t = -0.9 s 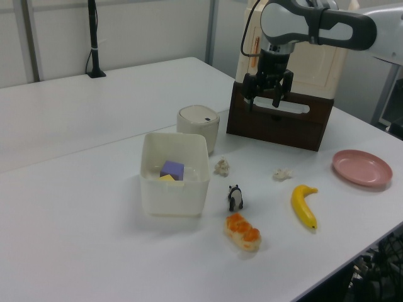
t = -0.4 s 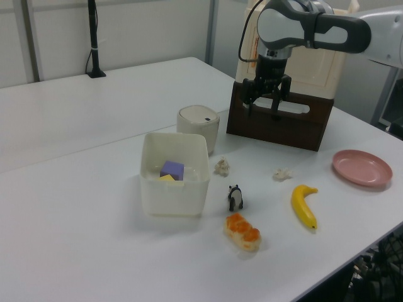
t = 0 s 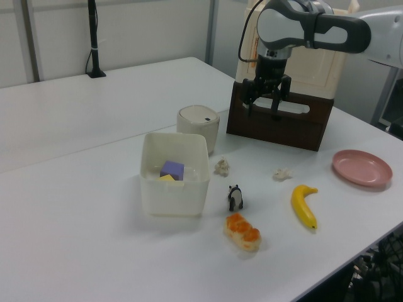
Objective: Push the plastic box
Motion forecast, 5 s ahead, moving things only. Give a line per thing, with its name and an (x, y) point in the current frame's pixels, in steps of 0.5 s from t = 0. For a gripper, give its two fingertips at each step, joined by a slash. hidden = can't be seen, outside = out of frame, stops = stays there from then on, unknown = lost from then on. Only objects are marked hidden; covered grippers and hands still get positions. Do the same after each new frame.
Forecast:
white plastic box: (174, 174) (174, 174) (174, 174) (174, 174) (174, 174) (174, 174) (174, 174) (174, 174) (174, 174) (166, 174) (154, 174)
purple block: (172, 172) (172, 172) (172, 172) (172, 172) (172, 172) (172, 172) (172, 172) (172, 172) (172, 172) (162, 172) (151, 172)
yellow block: (167, 184) (167, 184) (167, 184) (167, 184) (167, 184) (167, 184) (167, 184) (167, 184) (167, 184) (158, 184) (146, 184)
gripper: (273, 111)/(248, 115) (273, 111)/(248, 116) (273, 112)/(248, 116) (273, 112)/(248, 116) (271, 114)/(247, 119) (266, 117)/(244, 124) (257, 128)/(252, 140) (228, 150)/(229, 166) (214, 159)/(217, 176) (203, 159)/(206, 177) (189, 156)/(192, 175)

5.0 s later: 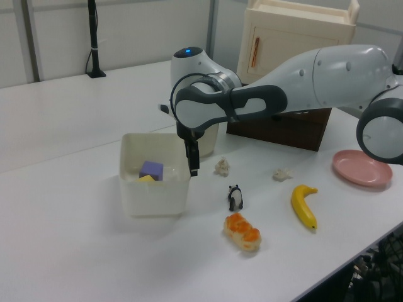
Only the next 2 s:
gripper: (190, 156)/(193, 175) (189, 146)/(190, 166) (244, 112)/(229, 125) (267, 101)/(242, 106) (271, 100)/(245, 103)

